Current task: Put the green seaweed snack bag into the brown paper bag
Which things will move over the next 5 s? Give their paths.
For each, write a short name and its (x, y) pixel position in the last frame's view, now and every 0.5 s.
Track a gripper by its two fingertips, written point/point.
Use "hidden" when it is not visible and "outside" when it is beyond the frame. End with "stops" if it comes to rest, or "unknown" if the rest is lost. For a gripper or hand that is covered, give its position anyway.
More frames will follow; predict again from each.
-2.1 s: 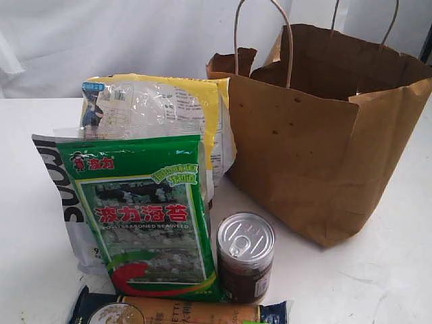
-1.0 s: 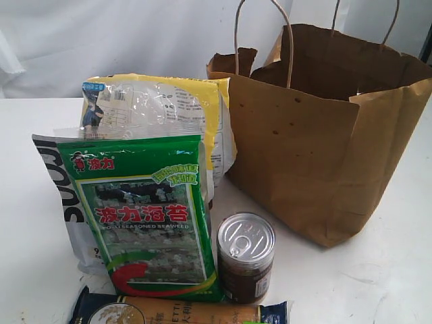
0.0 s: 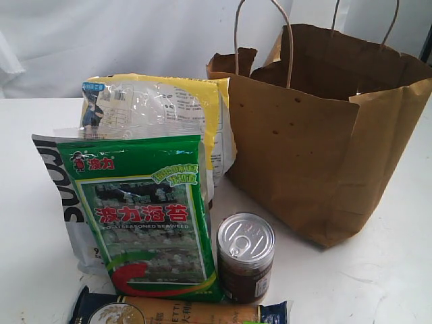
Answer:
robot's right gripper: outside (394, 128)/(394, 128) (342, 160)/(342, 160) (341, 145)/(341, 145) (288, 184)/(288, 184) (186, 153)/(219, 132) (167, 180)/(197, 159) (183, 204)/(214, 178) (168, 200)/(196, 177) (149, 225)/(174, 197) (157, 231)/(179, 207)

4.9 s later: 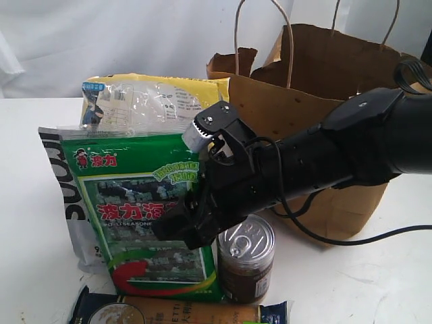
green seaweed snack bag: (144, 211) (146, 211) (134, 171) (204, 121) (275, 71) (334, 31) (375, 9) (357, 0) (328, 0) (324, 4) (333, 25)
robot's right gripper: (155, 234)/(181, 206) (168, 217)/(170, 214) (161, 183)/(163, 180) (177, 88)/(181, 85) (257, 48)/(261, 45) outside outside outside outside outside (347, 30)/(351, 28)

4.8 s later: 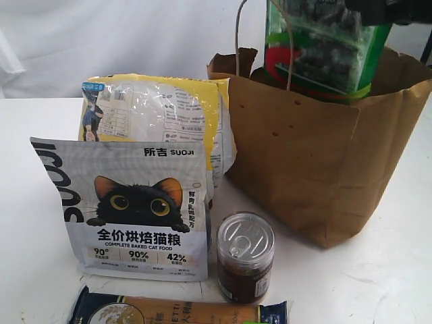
green seaweed snack bag: (331, 10) (336, 47) (327, 74) (321, 124) (313, 161) (304, 170) stops
brown paper bag: (320, 132) (319, 134) (321, 136) (324, 138) stops
robot's right gripper: (347, 1)/outside (345, 60)/(349, 59) (344, 73)/(351, 71) (329, 73)/(367, 60) outside (349, 67)/(349, 67) (346, 165)/(346, 165) (352, 156)/(352, 156) outside outside outside

